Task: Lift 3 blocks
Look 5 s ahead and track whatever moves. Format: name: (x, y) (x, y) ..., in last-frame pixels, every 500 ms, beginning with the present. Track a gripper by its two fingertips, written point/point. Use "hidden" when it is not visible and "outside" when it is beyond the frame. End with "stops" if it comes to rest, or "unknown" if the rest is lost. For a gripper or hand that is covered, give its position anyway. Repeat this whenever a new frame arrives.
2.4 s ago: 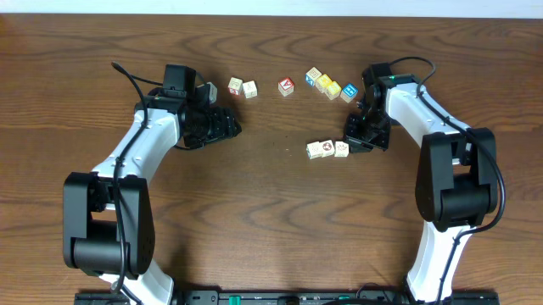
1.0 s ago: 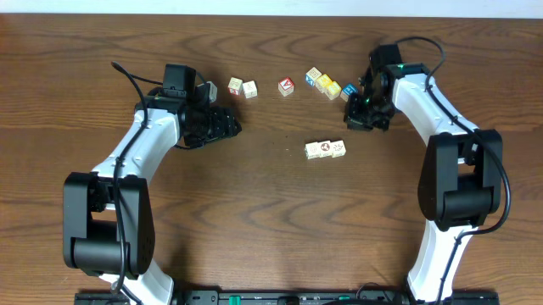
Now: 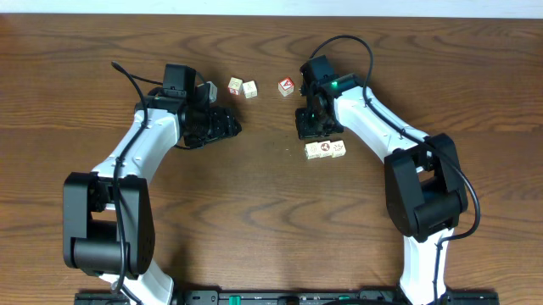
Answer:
robot's right gripper: (308, 134)/(308, 134) (310, 138)/(310, 138) (311, 141)/(311, 141) (312, 144)/(312, 144) (317, 123)/(317, 123) (326, 129)/(326, 129) (324, 136)/(324, 136) (325, 142)/(325, 142) stops

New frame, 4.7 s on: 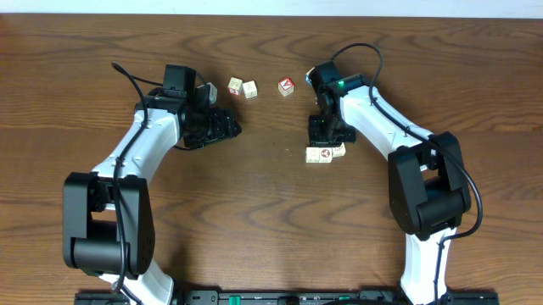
robot's right gripper: (325, 145)/(325, 145) (332, 126)/(333, 126) (340, 127)/(340, 127) (338, 132)/(338, 132) (338, 139)/(338, 139) (338, 141)/(338, 141) (338, 142)/(338, 142) (336, 143)/(336, 143) (337, 145)/(337, 145) (337, 142)/(338, 143) (374, 138)/(374, 138)

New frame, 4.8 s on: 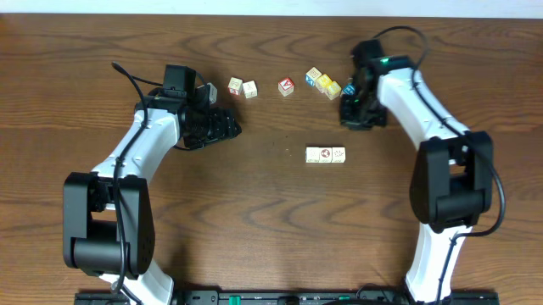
robot's left gripper: (215, 137)/(239, 129) (215, 137)/(240, 129) (215, 137)/(240, 129) (215, 136)/(240, 129) (215, 136)/(240, 129) (216, 143)/(241, 135) (232, 150)/(258, 145) (231, 159)/(256, 150) (231, 159)/(256, 149) (231, 161)/(256, 151) (237, 156)/(263, 150)
robot's right gripper: (352, 128)/(353, 128) (374, 147)/(374, 147) (353, 150)/(353, 150) (346, 152)/(346, 152) (349, 152)/(352, 152) (375, 137)/(409, 154) (376, 134)/(409, 152) stops

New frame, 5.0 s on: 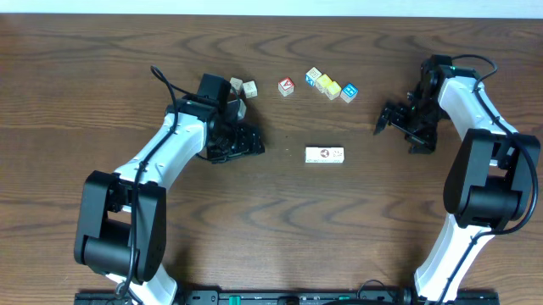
robot's left gripper: (238, 155)/(263, 149) (241, 155)/(269, 153) (248, 152)/(275, 151) (248, 151)/(275, 151) (285, 134)/(290, 133) (258, 131)/(258, 131) (262, 148)/(262, 147) (269, 151)/(269, 150) (278, 156)/(279, 156) (289, 161)/(290, 160) (285, 159)/(285, 158)
robot's right gripper: (376, 131)/(408, 150) (376, 127)/(400, 142) (382, 141)/(397, 150) (399, 125)/(431, 138) (405, 125)/(416, 129) (396, 123)/(396, 123) (374, 138)/(374, 138) (365, 144)/(365, 144) (352, 146)/(352, 146) (346, 151)/(346, 151) (346, 153)/(346, 153)

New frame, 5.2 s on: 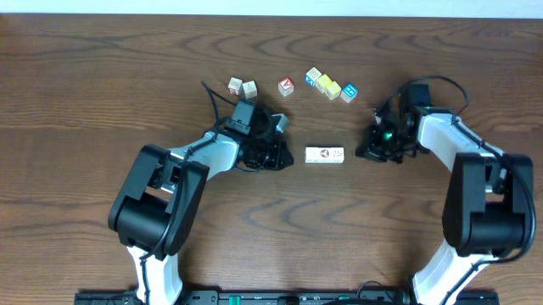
robot's left gripper: (291, 162)/(292, 162) (291, 156)/(292, 156) (292, 155)/(293, 155) (296, 153)/(297, 153) (297, 154)/(298, 154) (298, 154)/(299, 154) stops
robot's right gripper: (357, 153)/(357, 153) (347, 159)/(347, 159) (349, 157)/(349, 157) (352, 153)/(352, 153) (350, 153)/(350, 153) (347, 152)/(347, 152) (343, 153)/(343, 153) stops

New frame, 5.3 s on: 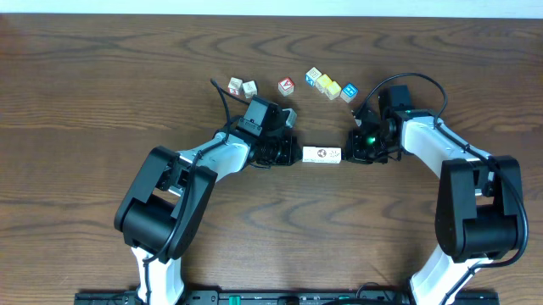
robot's right gripper: (341, 157)/(341, 157) (341, 155)/(341, 155) (340, 155)/(340, 155) (339, 155)/(339, 155) (339, 154)/(339, 154) (339, 154)/(339, 154) (339, 152)/(339, 152) (339, 152)/(339, 152) (339, 152)/(339, 152) (340, 145)/(340, 145) (339, 145)/(339, 145)

